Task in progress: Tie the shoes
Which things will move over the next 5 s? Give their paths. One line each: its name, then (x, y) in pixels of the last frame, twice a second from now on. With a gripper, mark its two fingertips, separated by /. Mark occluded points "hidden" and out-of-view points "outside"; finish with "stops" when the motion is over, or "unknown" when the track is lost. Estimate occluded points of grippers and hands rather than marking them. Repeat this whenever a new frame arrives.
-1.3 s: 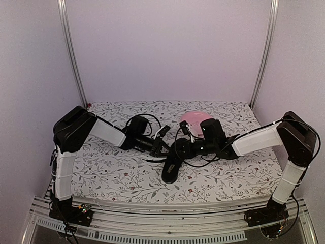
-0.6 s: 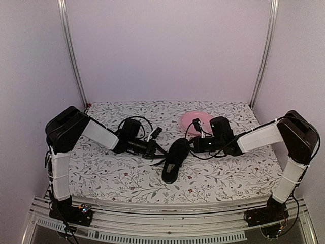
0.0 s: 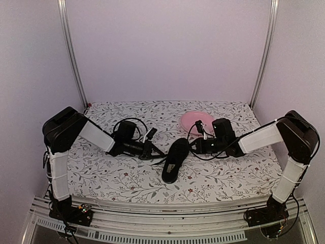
robot's left gripper: (163, 155)/(163, 155) (159, 143)/(164, 143) (172, 139)/(175, 141) (173, 146)/(177, 147) (168, 150)/(173, 151) (163, 147)/(169, 147) (161, 150)/(166, 150) (161, 151)/(166, 150) (161, 150)/(166, 150) (160, 152)/(166, 151) (165, 152)/(169, 150)
robot's right gripper: (188, 147)/(188, 147) (191, 146)/(197, 147) (184, 157)/(186, 157) (180, 155)/(183, 156) (180, 152)/(183, 153) (182, 152)/(182, 152) (185, 157)/(185, 157) (181, 154)/(183, 155) (180, 154)/(181, 154) (184, 158)/(184, 158) (186, 162)/(187, 162)

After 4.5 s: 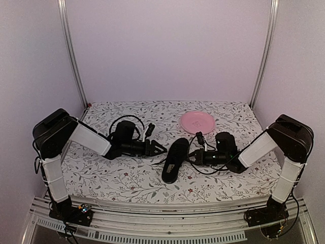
black shoelace: (172, 158) (173, 158) (173, 158) (173, 158) (173, 158) (173, 158) (173, 158) (176, 156) stops
robot's left gripper: (161, 152)/(166, 150) (165, 153)/(170, 150) (171, 150)/(175, 147) (174, 151)/(176, 150) (176, 149)/(176, 149) (176, 150)/(176, 150) (176, 150)/(176, 150) (174, 153)/(174, 153) (167, 154)/(167, 153) (162, 152)/(162, 152) (153, 149)/(162, 146)
robot's right gripper: (184, 158)/(185, 158) (187, 162)/(187, 163) (187, 163)/(187, 163) (187, 164)/(187, 164) (189, 162)/(193, 163) (185, 150)/(190, 151) (183, 154)/(185, 154) (194, 155)/(194, 155) (198, 156)/(198, 156) (199, 156)/(199, 156) (199, 150)/(205, 151)

